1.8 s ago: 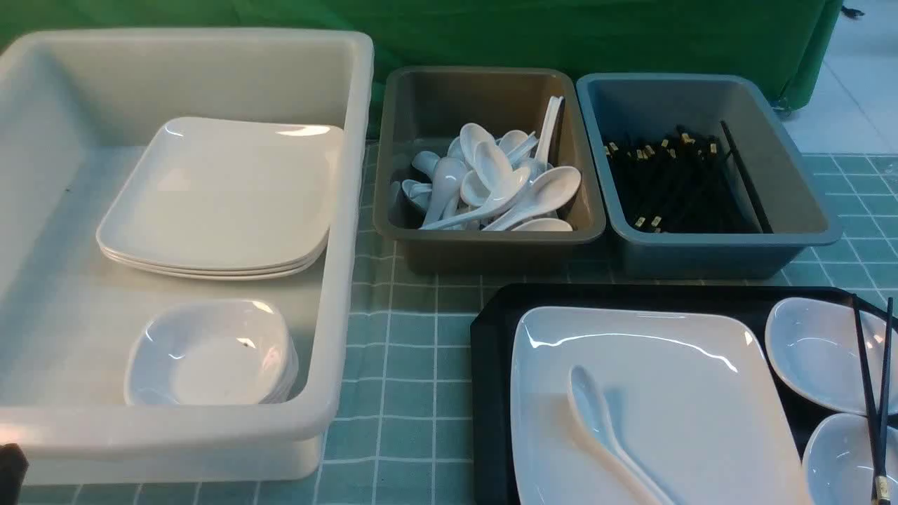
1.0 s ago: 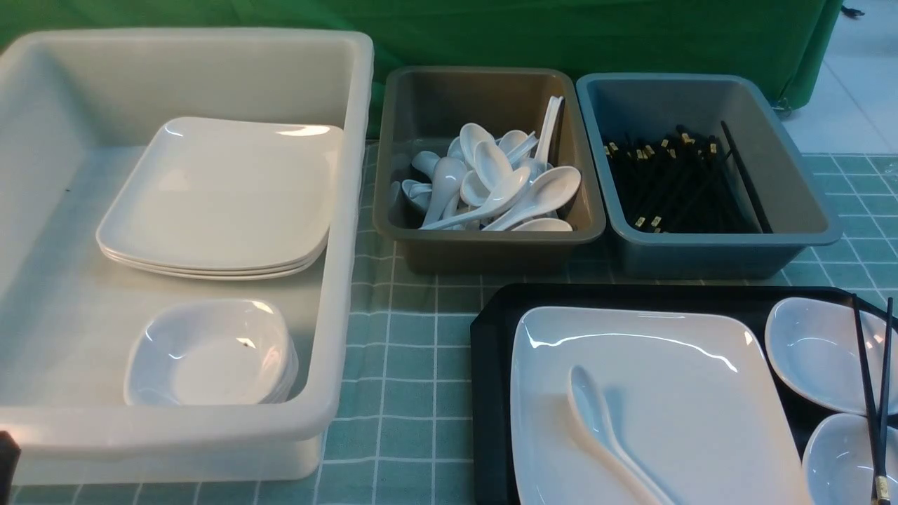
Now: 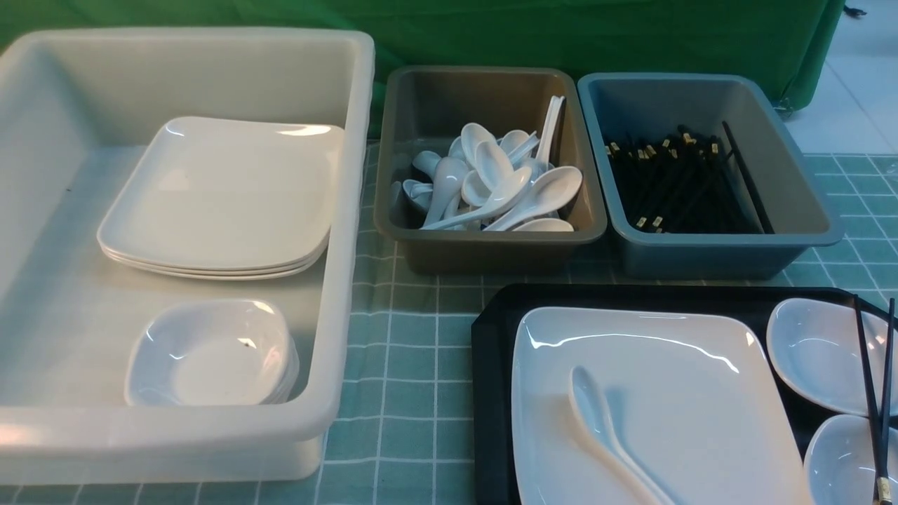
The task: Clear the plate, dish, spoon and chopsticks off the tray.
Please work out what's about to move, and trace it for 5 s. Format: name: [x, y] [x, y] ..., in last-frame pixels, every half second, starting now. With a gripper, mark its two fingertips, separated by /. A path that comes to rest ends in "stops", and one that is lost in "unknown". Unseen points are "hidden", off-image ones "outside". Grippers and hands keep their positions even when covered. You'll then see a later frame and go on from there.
black chopsticks: [877, 403] [878, 403] [878, 403] [879, 403] [881, 398] [885, 369] [890, 340] [860, 270] [777, 159] [707, 140] [676, 182]
robot's left gripper: outside [148, 289]/[149, 289] [225, 388]/[225, 388] [218, 369]/[218, 369] [218, 368]/[218, 368] [218, 368]/[218, 368] [219, 363]/[219, 363] [226, 345]/[226, 345] [224, 346]/[224, 346] [223, 347]/[224, 348] [420, 433]/[420, 433]
robot's right gripper: outside outside outside [842, 355]/outside [854, 352]/[885, 361] [865, 354]/[873, 356] [897, 290]/outside [851, 251]/[858, 253] [827, 64]/[831, 69] [687, 73]/[723, 96] outside

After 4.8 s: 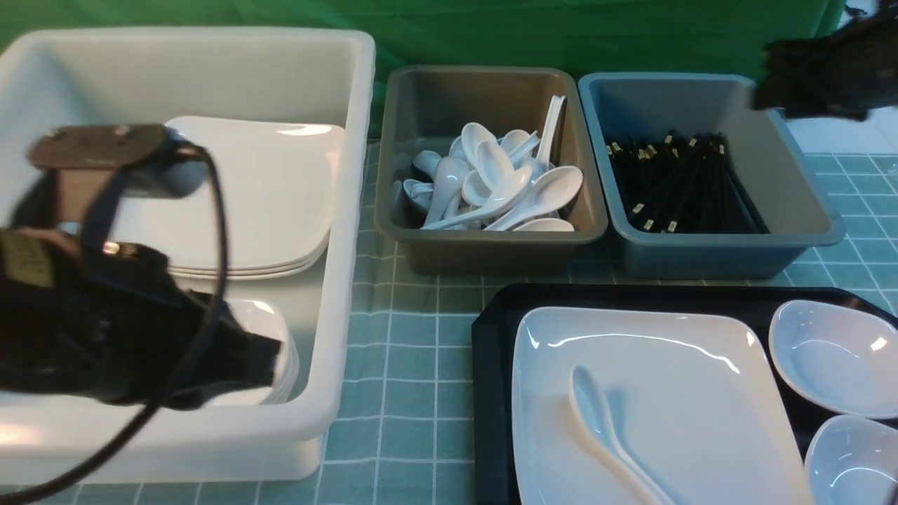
white soup spoon: [612, 436] [612, 436] [612, 436] [616, 436] [629, 442] [584, 222] [478, 162] hidden hidden hidden hidden
robot's left gripper: [275, 370]/[276, 371] [567, 455]/[569, 455] [623, 497]/outside [637, 485]/[676, 491] [600, 480]/[604, 482] [545, 289]/[549, 291] [465, 117]/[481, 117] [469, 188]/[477, 189] [529, 367]/[536, 370] [519, 310]/[531, 316] [354, 316]/[367, 320]
robot's right gripper: [794, 90]/[814, 93] outside outside outside outside outside outside outside outside [895, 457]/outside outside/[880, 504]

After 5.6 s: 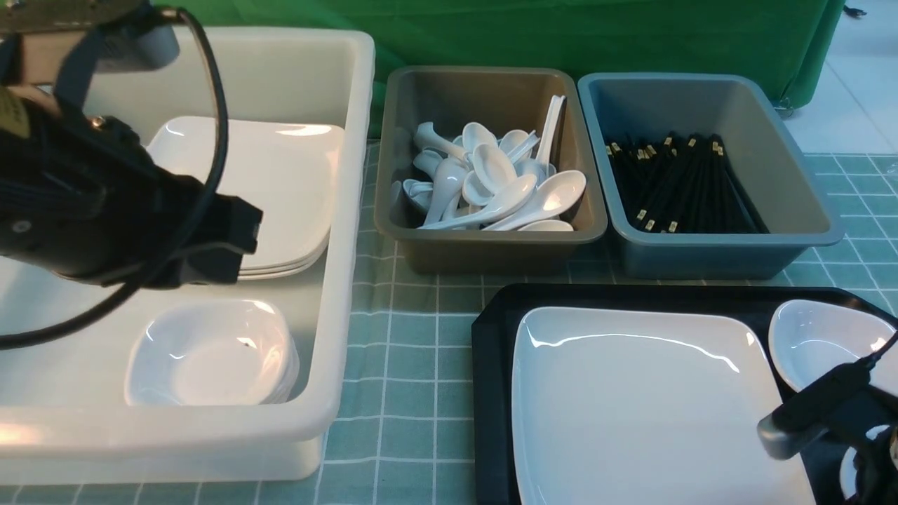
small white dish: [876, 470] [870, 274] [359, 137] [197, 278] [202, 354] [209, 348] stops
small white dish: [838, 358] [838, 358] [838, 358] [838, 358] hidden [840, 359] [845, 362] [850, 365] [795, 263] [482, 166] [244, 263]
robot's left gripper: [207, 259]/[221, 260] [137, 253]/[153, 254] outside outside outside outside [176, 274]/[189, 273] [168, 279]/[182, 278] [168, 279]/[182, 279] [13, 277]/[30, 274] outside
robot's right gripper: outside [854, 289]/[861, 285] [354, 166]/[359, 161] [168, 326]/[173, 318] [161, 362]/[199, 310] [543, 129]/[548, 124] [828, 378]/[878, 354] [800, 411]/[832, 387] [791, 328]/[797, 324] [469, 113]/[475, 108] [164, 309]/[169, 301]

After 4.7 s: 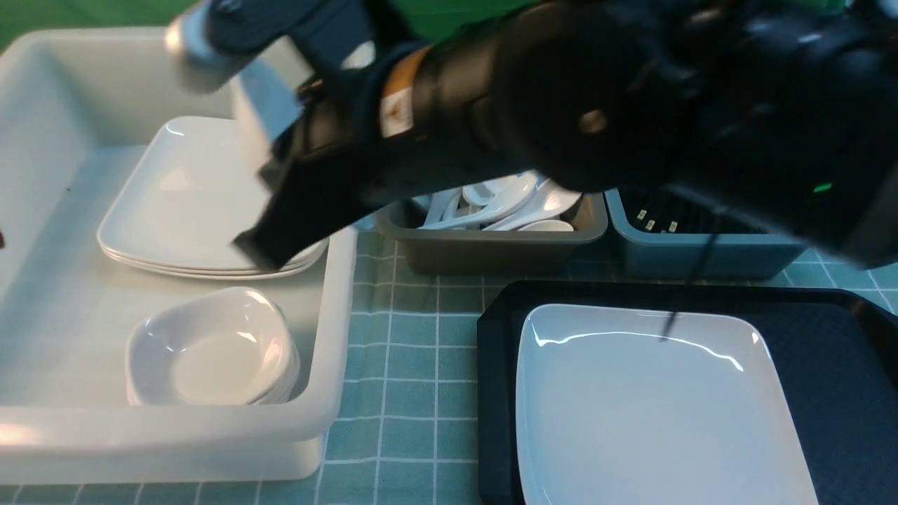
small white dish: [297, 147] [208, 341] stops
white square plate: [658, 412] [658, 412] [658, 412] [658, 412] [658, 412] [678, 410] [711, 406] [744, 403] [755, 406] [765, 406] [740, 395]
robot's left gripper: outside outside outside [117, 307]/[132, 306] [314, 334]/[315, 334] [408, 412]/[408, 412] [530, 435]/[537, 438] [580, 421]/[646, 441] [609, 444]/[646, 451] [624, 438]/[637, 440] [623, 386]/[627, 387]
robot's right gripper: [256, 171]/[262, 164] [162, 349]/[172, 331] [223, 348]/[268, 269] [812, 217]/[818, 214] [786, 423]/[842, 430] [784, 423]/[799, 425] [843, 437]/outside outside outside stops

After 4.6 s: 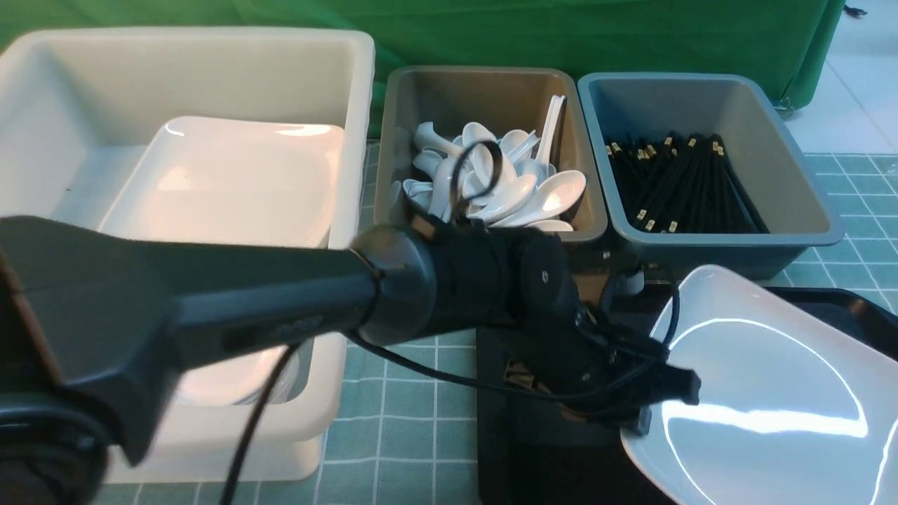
white square plate: [765, 403] [734, 393] [703, 384] [681, 361] [671, 317] [478, 168] [283, 38] [258, 87] [233, 136] [225, 166] [225, 187]
robot's left gripper: [628, 427]/[637, 428] [623, 380]/[626, 381] [587, 317]/[589, 317] [580, 300]/[582, 300] [577, 233]/[581, 234] [406, 35]/[409, 34] outside [42, 47]/[45, 46] [99, 132]/[101, 132] [97, 215]/[133, 201] [111, 63]/[116, 62]

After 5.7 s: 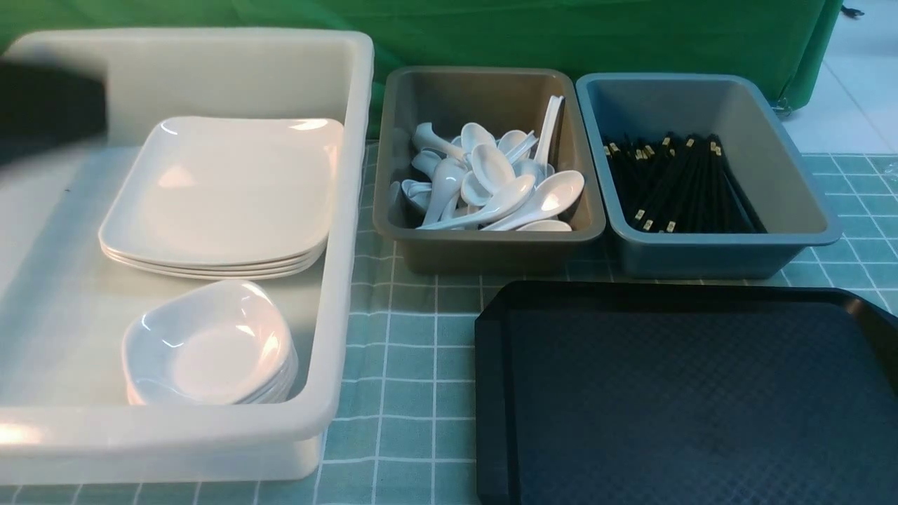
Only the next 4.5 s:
robot's left gripper: [79, 88]/[79, 88] [46, 375]/[48, 376] [78, 406]/[80, 407] [11, 447]/[13, 447] [11, 449]/[13, 449] [10, 448]/[12, 448] stops

